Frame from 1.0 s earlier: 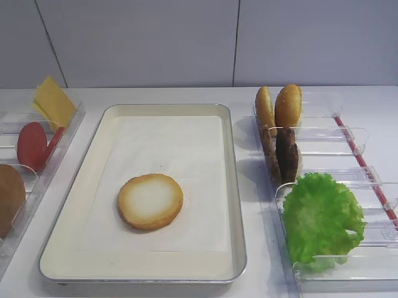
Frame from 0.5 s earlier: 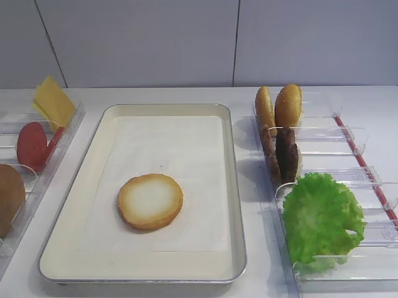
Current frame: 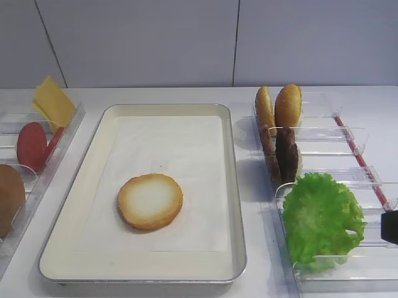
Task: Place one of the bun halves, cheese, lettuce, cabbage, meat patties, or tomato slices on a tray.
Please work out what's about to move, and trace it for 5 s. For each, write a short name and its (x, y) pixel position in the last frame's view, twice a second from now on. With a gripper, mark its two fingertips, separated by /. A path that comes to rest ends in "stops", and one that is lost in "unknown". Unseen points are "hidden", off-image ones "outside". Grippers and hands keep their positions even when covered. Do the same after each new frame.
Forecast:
green lettuce leaf: (322, 220) (322, 220) (322, 220) (315, 218) (298, 193) (258, 174) (207, 182) (156, 190) (135, 194) (143, 194) (147, 196)
robot's right gripper: outside (344, 207)/(377, 221) (313, 201)/(341, 216) (317, 207)/(323, 211) (313, 183)/(314, 184) (219, 135)/(220, 135) (133, 128)/(134, 128) (125, 163)/(126, 164) (152, 185)/(153, 185) (161, 184)/(162, 184) (164, 187)/(169, 188)

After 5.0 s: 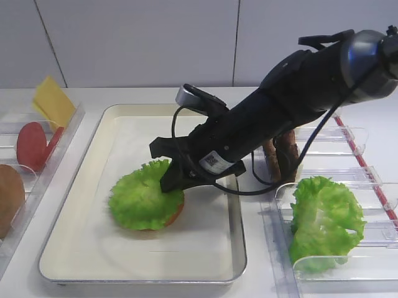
robot's right gripper: (165, 187)/(168, 188) (152, 169)/(180, 169) (174, 149)/(205, 145) (186, 135)/(220, 131) (239, 75)/(275, 68) outside outside outside outside outside outside

